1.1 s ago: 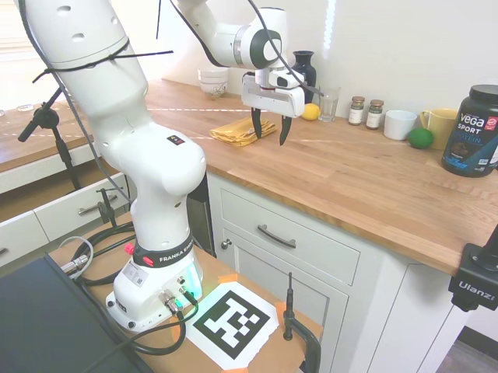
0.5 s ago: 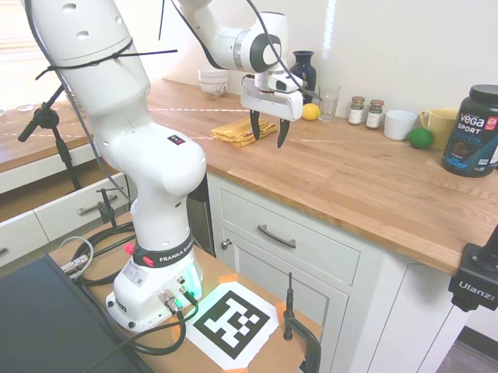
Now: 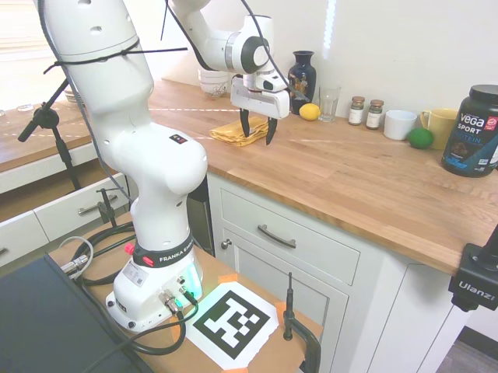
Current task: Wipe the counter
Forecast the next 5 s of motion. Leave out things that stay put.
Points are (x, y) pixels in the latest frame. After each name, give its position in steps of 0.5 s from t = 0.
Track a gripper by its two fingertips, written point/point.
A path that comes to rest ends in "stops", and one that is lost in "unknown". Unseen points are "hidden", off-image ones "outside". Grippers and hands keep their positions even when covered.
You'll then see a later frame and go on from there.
yellow cloth: (243, 131) (243, 131) (243, 131) (243, 131) (244, 131) (246, 131) (248, 131) (259, 135) (292, 147) (323, 160) (343, 172)
robot gripper: (247, 137)/(268, 145) (228, 128)/(246, 135) (225, 130)/(241, 135) (225, 130)/(241, 135) (229, 130)/(241, 135) (234, 131)/(240, 134) (236, 131)/(240, 134) (248, 135)/(252, 139) (281, 146)/(284, 150) (311, 158)/(315, 162) (329, 168)/(333, 173)

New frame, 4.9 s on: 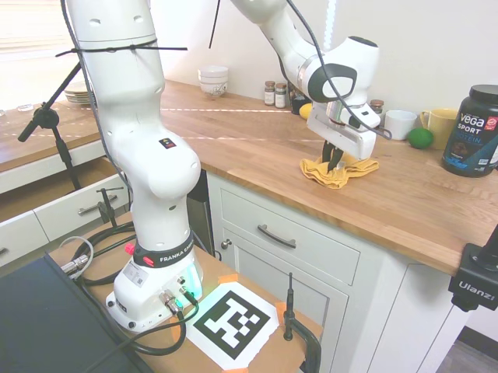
yellow cloth: (338, 169) (350, 176) (353, 175) (347, 174) (335, 166) (303, 151) (272, 137) (244, 129) (238, 127) stops
robot gripper: (325, 166)/(329, 171) (337, 171)/(340, 176) (340, 170)/(343, 175) (333, 170)/(336, 175) (321, 163)/(324, 167) (290, 149)/(293, 153) (259, 136)/(263, 140) (232, 129)/(236, 132) (226, 127)/(231, 131) (224, 127)/(232, 132) (223, 128)/(235, 132)

